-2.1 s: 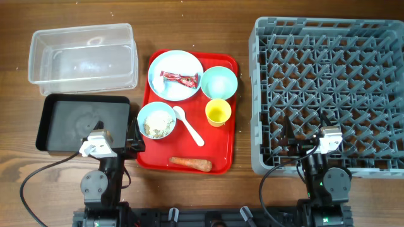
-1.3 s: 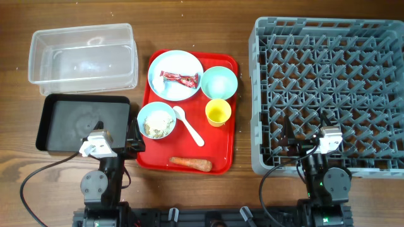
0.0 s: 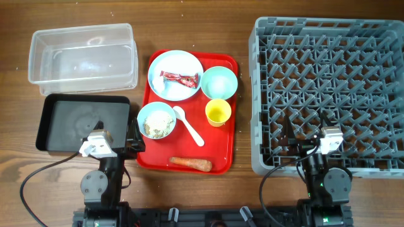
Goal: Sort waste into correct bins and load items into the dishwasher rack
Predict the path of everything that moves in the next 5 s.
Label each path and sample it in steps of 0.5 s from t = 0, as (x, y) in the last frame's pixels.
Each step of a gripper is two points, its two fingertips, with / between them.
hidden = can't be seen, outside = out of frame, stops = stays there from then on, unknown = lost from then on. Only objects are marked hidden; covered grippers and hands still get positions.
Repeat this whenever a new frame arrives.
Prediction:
crumpled white tissue: (158, 83) (158, 83) (158, 83) (158, 83) hidden hidden hidden hidden hidden (54, 52) (58, 50)
robot's left gripper: (102, 122)/(134, 119) (107, 125)/(138, 122) (105, 100)/(137, 93) (105, 102)/(137, 91) (148, 76)/(174, 71) (156, 83)/(172, 80) (155, 87)/(171, 84) (162, 83)/(164, 83) (96, 44)/(117, 34) (108, 45)/(129, 36) (168, 75)/(186, 64)
robot's right gripper: (287, 116)/(321, 114) (280, 118)/(312, 115) (280, 109)/(312, 109) (276, 111)/(309, 108) stops

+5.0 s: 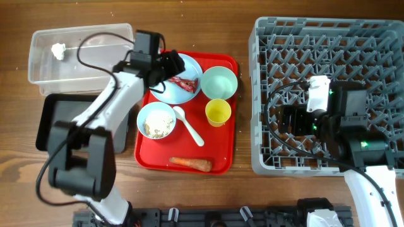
red candy wrapper: (180, 81) (180, 82) (181, 84) (180, 84) (130, 52) (112, 68) stops
robot's left gripper: (166, 73)/(185, 63) (173, 83)/(189, 72) (175, 83)/(189, 73) (181, 78)/(181, 78) (111, 42)/(114, 40) (88, 60)/(104, 46) (123, 70)/(139, 61) (164, 87)/(180, 85) (162, 112)/(175, 109) (173, 125)/(185, 124) (176, 123)/(176, 123)

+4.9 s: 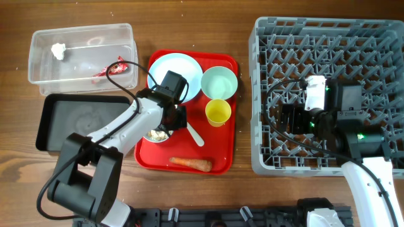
light blue bowl: (157, 124) (143, 115) (113, 113) (103, 113) (98, 113) (96, 105) (95, 106) (102, 104) (135, 107) (159, 122) (163, 122)
rice and food scraps: (158, 129) (144, 120) (115, 117) (101, 124) (93, 133) (97, 132) (97, 132) (97, 132) (96, 131) (93, 127) (93, 127)
robot's left gripper: (176, 125)/(176, 125) (164, 112)/(164, 112) (128, 101)/(128, 101) (106, 99)/(106, 99) (97, 103)/(97, 103) (93, 97)/(93, 97) (93, 98)/(93, 98) (92, 97)/(92, 97) (148, 101)/(148, 101) (174, 123)/(182, 123) (179, 92)/(193, 93)

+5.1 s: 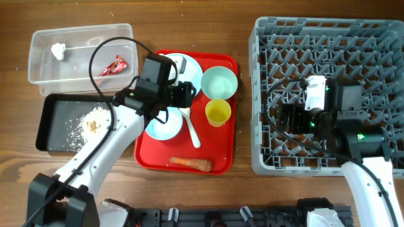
yellow cup: (218, 112) (216, 111) (217, 105) (214, 75) (235, 78) (238, 78) (240, 79) (237, 78) (243, 73) (288, 90) (332, 108)
robot's left gripper: (181, 90)/(196, 92) (202, 107)/(211, 108) (210, 108)/(210, 108) (207, 76)/(207, 76) (231, 84)/(231, 84) (234, 84)/(234, 84) (235, 83)/(235, 83) (234, 83)/(236, 80) (207, 80)/(210, 75) (165, 96)/(174, 93) (157, 91)/(167, 89)
robot's right gripper: (275, 111)/(307, 110) (275, 111)/(307, 110) (279, 107)/(312, 107) (241, 86)/(256, 74) (238, 91)/(245, 72) (239, 93)/(243, 75) (241, 90)/(243, 76) (240, 91)/(242, 78) (241, 79)/(248, 71) (292, 72)/(308, 76) (376, 104)/(393, 121)

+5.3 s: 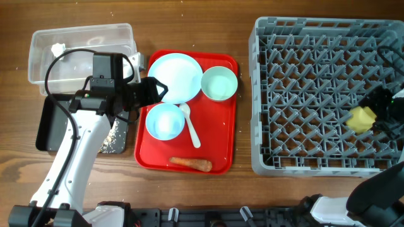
mint green bowl: (219, 83) (219, 83) (219, 83) (219, 83) hidden hidden (381, 50) (382, 52) (382, 53) (381, 53) (403, 43)
robot's left gripper: (157, 91)/(167, 89) (150, 98)/(163, 94) (126, 113)/(140, 107) (125, 113)/(140, 107) (125, 113)/(140, 107) (125, 113)/(140, 107) (127, 114)/(143, 107) stops
robot's right gripper: (363, 105)/(383, 126) (321, 52)/(343, 62) (220, 68)/(245, 63) (226, 84)/(232, 84) (272, 42)/(272, 42) outside (381, 64)/(388, 66) (333, 62)/(357, 63) (398, 41)/outside (389, 63)/(396, 73) outside

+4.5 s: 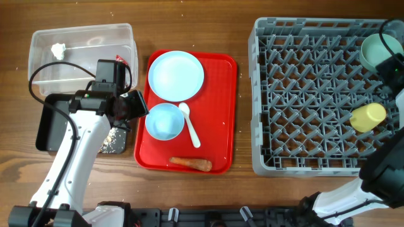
light blue bowl: (165, 122) (165, 122) (165, 122) (165, 122) (165, 122) (165, 122) (169, 119) (238, 71) hidden hidden (386, 68)
mint green bowl: (381, 53) (403, 43) (388, 49) (347, 53) hidden (335, 61) stops
robot's left gripper: (127, 114)/(144, 107) (127, 114)/(144, 107) (128, 114)/(145, 107) (128, 114)/(145, 107) (127, 114)/(146, 107) (102, 131)/(125, 115) (83, 142)/(106, 119) (83, 142)/(106, 119) (83, 142)/(106, 118) (83, 140)/(106, 117) (85, 138)/(107, 114)
robot's right gripper: (389, 63)/(396, 73) outside (392, 61)/(393, 61) (348, 64)/(363, 65) (291, 46)/(319, 47) (191, 103)/(210, 94) (181, 122)/(191, 119) (193, 109)/(193, 109) (388, 36)/(389, 37) outside (369, 82)/(381, 82)

